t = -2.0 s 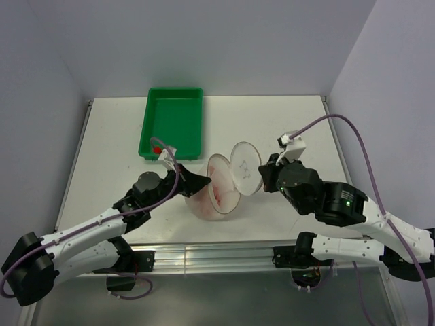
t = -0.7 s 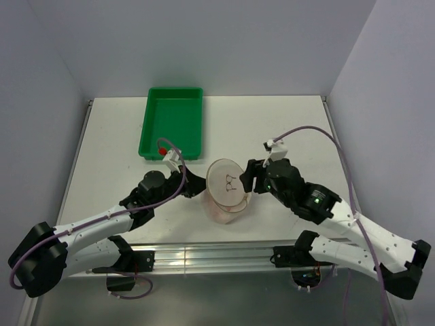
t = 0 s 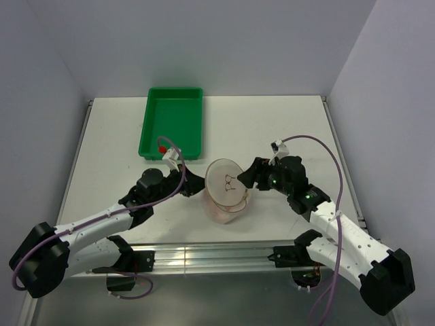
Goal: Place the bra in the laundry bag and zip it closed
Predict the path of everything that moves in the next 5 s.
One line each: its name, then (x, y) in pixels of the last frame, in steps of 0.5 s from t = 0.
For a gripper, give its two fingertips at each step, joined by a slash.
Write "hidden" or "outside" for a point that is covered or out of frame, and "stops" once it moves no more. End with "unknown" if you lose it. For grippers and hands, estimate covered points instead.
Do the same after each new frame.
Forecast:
white mesh laundry bag: (226, 191) (226, 190) (224, 182) (227, 176) (237, 181) stops
robot's left gripper: (210, 181)/(210, 181) (211, 178)/(211, 178) (209, 164)/(209, 164) (198, 144)/(209, 143) (219, 185)/(222, 186) (231, 201)/(239, 203) (238, 189)/(246, 191) (235, 194)/(245, 197) (234, 192)/(241, 195) (236, 192)/(238, 193) (233, 194)/(234, 195)
robot's right gripper: (238, 176)/(252, 177) (240, 177)/(248, 178) (244, 179)/(244, 179) (249, 179)/(249, 179) stops

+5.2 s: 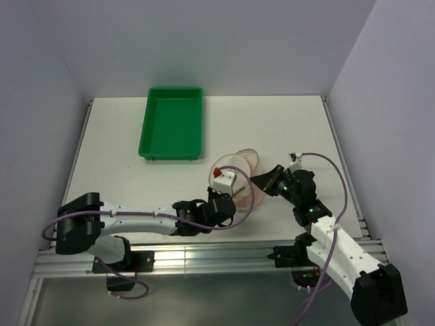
white mesh laundry bag: (237, 180) (237, 179) (237, 179) (236, 179) (236, 181) (227, 179) (228, 182) (231, 184) (231, 182) (230, 181) (227, 184)
robot's left gripper: (229, 197)/(231, 198) (225, 193)/(226, 193) (232, 192)/(233, 193) (237, 196)/(238, 196) (227, 198)/(228, 198) (207, 196)/(207, 196) (223, 195)/(224, 195) (237, 196)/(238, 196) (234, 199)/(235, 199) (208, 198)/(209, 198) (213, 197)/(213, 197)
robot's right gripper: (252, 178)/(252, 178) (256, 172)/(261, 174) (247, 184)/(257, 188) (243, 185)/(247, 188) (245, 186)/(245, 186) (245, 179)/(245, 179) (245, 170)/(257, 173) (243, 185)/(252, 189) (248, 185)/(248, 185) (255, 177)/(255, 177) (248, 170)/(260, 174)

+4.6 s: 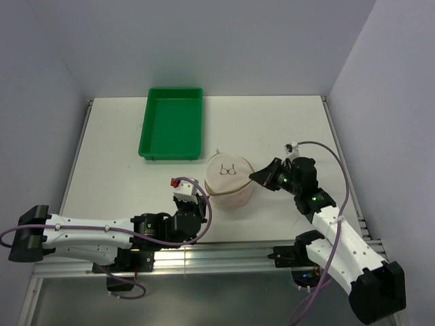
white mesh laundry bag: (230, 181) (227, 186) (229, 190) (226, 193) (224, 193) (223, 186) (221, 181) (226, 189) (224, 192) (222, 191) (219, 188)
robot's left gripper: (206, 196)/(206, 196) (220, 197)/(220, 197) (230, 198)/(231, 198) (232, 198)/(233, 199) (233, 199)/(234, 199) (219, 202)/(220, 202) (205, 200)/(205, 200) (222, 197)/(222, 198) (230, 200)/(231, 200) (231, 200)/(231, 200) (222, 200)/(223, 200)
robot's right gripper: (252, 175)/(252, 175) (246, 178)/(257, 180) (239, 189)/(248, 193) (235, 188)/(246, 193) (238, 190)/(244, 193) (242, 184)/(242, 184) (241, 172)/(243, 172) (245, 177)/(256, 179) (234, 189)/(243, 192) (237, 189)/(242, 191) (237, 186)/(237, 186)

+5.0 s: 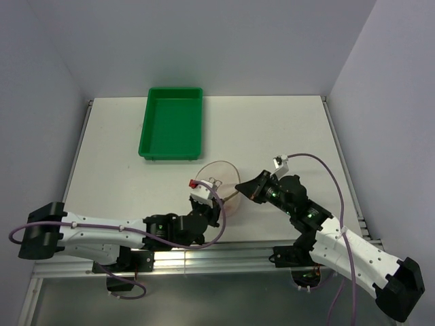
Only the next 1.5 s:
robot's left gripper: (222, 200)/(223, 200) (196, 201)/(196, 201) (184, 191)/(199, 194) (162, 187)/(185, 188)
robot's right gripper: (237, 186)/(237, 186) (241, 180)/(241, 180) (235, 174)/(249, 178) (261, 163)/(277, 165)

